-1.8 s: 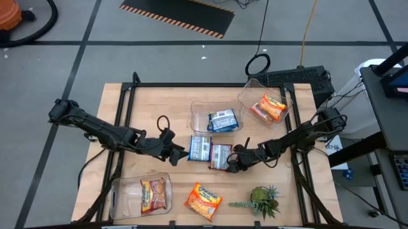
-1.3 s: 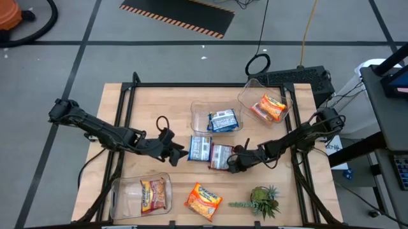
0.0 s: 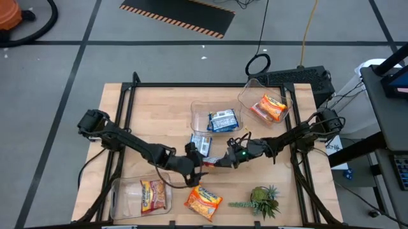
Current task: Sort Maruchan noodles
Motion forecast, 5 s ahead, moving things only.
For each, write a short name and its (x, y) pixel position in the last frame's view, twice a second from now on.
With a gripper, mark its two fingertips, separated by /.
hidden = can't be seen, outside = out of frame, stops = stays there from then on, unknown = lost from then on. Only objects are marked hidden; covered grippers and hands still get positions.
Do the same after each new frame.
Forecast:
red noodle packet: (213, 162) (210, 160) (209, 160) (209, 160) (207, 162) (197, 161) (175, 172) (149, 190) (138, 198) (141, 196) (146, 194)
robot's left gripper: (207, 157)/(208, 173) (208, 153)/(210, 168) (211, 153)/(212, 163) (211, 157)/(212, 164) (210, 162)/(211, 169) (193, 159)/(193, 166) (171, 165)/(170, 172) (145, 193)/(141, 200) (134, 191)/(131, 198) (140, 196)/(138, 202) (144, 190)/(143, 197)
robot's right gripper: (213, 165)/(213, 165) (212, 160)/(212, 160) (212, 160)/(212, 160) (212, 158)/(212, 159) (214, 148)/(214, 149) (217, 146)/(217, 146) (220, 150)/(220, 150) (225, 144)/(225, 144) (223, 141)/(223, 141) stops

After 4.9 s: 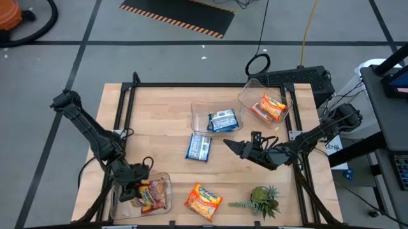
red noodle packet: (145, 195) (148, 191) (148, 188) stops
robot's left gripper: (142, 192)/(141, 198) (150, 187)/(150, 195) (160, 179)/(162, 186) (171, 163)/(174, 169) (173, 154)/(177, 160) (173, 150)/(175, 158) (170, 150)/(171, 158) (164, 157)/(164, 166) (165, 155)/(165, 164) (165, 153)/(166, 161) (166, 150)/(167, 159)
robot's right gripper: (224, 139)/(224, 140) (224, 139)/(224, 140) (220, 139)/(220, 139) (215, 155)/(217, 155) (217, 153)/(219, 154) (215, 138)/(217, 140) (208, 146)/(211, 147) (200, 159)/(207, 157) (204, 163)/(211, 162) (203, 161)/(210, 161) (206, 160)/(208, 160)

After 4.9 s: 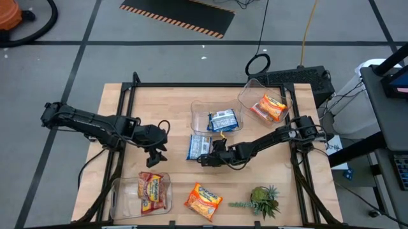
robot's left gripper: (166, 151)/(167, 160) (170, 143)/(172, 152) (174, 141)/(173, 152) (186, 141)/(184, 157) (195, 139)/(193, 155) (196, 141)/(194, 152) (197, 146)/(195, 156) (199, 148)/(198, 153) (199, 148)/(198, 153) (200, 147)/(199, 153) (206, 150)/(206, 155)
robot's right gripper: (206, 161)/(209, 160) (204, 160)/(204, 160) (198, 159)/(198, 159) (196, 149)/(196, 149) (195, 149)/(195, 149) (195, 149)/(195, 149) (195, 150)/(195, 150) (195, 149)/(195, 149) (197, 145)/(199, 146) (216, 141)/(219, 138) (219, 152)/(222, 144)

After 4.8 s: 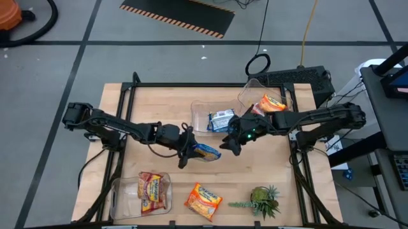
blue noodle packet: (205, 152) (206, 151) (207, 150) (207, 149) (207, 149) (206, 151) (205, 135) (210, 116) (218, 106) (222, 112) (222, 116)
robot's left gripper: (205, 150)/(204, 156) (206, 148)/(206, 153) (207, 146)/(207, 151) (209, 145)/(209, 151) (209, 145)/(209, 151) (202, 128)/(204, 139) (182, 114)/(185, 124) (169, 116)/(173, 125) (171, 115)/(176, 123) (182, 112)/(188, 120) (186, 116)/(193, 122)
robot's right gripper: (219, 147)/(223, 142) (215, 153)/(217, 143) (215, 160)/(216, 150) (212, 155)/(212, 149) (212, 154)/(212, 150) (213, 155)/(214, 152) (210, 141)/(211, 139) (213, 117)/(214, 116) (224, 106)/(225, 105) (228, 114)/(229, 112) (226, 119)/(227, 117)

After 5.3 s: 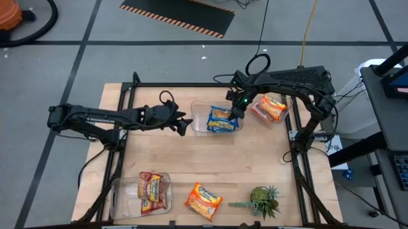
robot's left gripper: (186, 114)/(193, 120) (187, 114)/(193, 121) (190, 132)/(193, 140) (186, 154)/(186, 164) (181, 165)/(179, 176) (182, 162)/(182, 172) (183, 159)/(184, 169) (184, 153)/(186, 163) (183, 156)/(185, 166) (180, 161)/(182, 171) (180, 160)/(182, 170)
robot's right gripper: (227, 120)/(228, 117) (228, 117)/(230, 111) (224, 117)/(228, 112) (214, 136)/(219, 131) (216, 156)/(221, 150) (224, 179)/(227, 171) (226, 193)/(227, 185) (220, 201)/(220, 193) (217, 202)/(217, 195) (217, 203)/(216, 195) (221, 204)/(220, 195)

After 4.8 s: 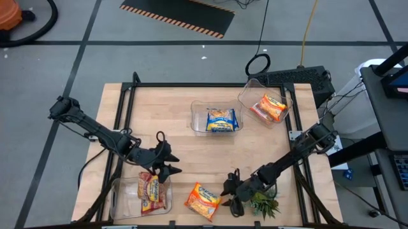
orange noodle packet: (203, 202) (203, 202) (205, 202) (203, 202) (202, 202) (204, 192) (205, 175) (208, 171) (210, 168) stops
robot's left gripper: (179, 161)/(182, 171) (181, 157)/(183, 167) (181, 156)/(184, 165) (181, 157)/(184, 167) (181, 157)/(184, 167) (181, 156)/(185, 166) (186, 151)/(189, 160) (191, 147)/(193, 156) (200, 151)/(198, 162) (202, 152)/(202, 163) (211, 155)/(209, 164)
robot's right gripper: (221, 205)/(220, 196) (222, 199)/(221, 191) (224, 201)/(222, 193) (218, 205)/(217, 196) (218, 204)/(218, 201) (218, 186)/(218, 186) (215, 173)/(215, 173) (218, 176)/(218, 176) (221, 166)/(221, 166) stops

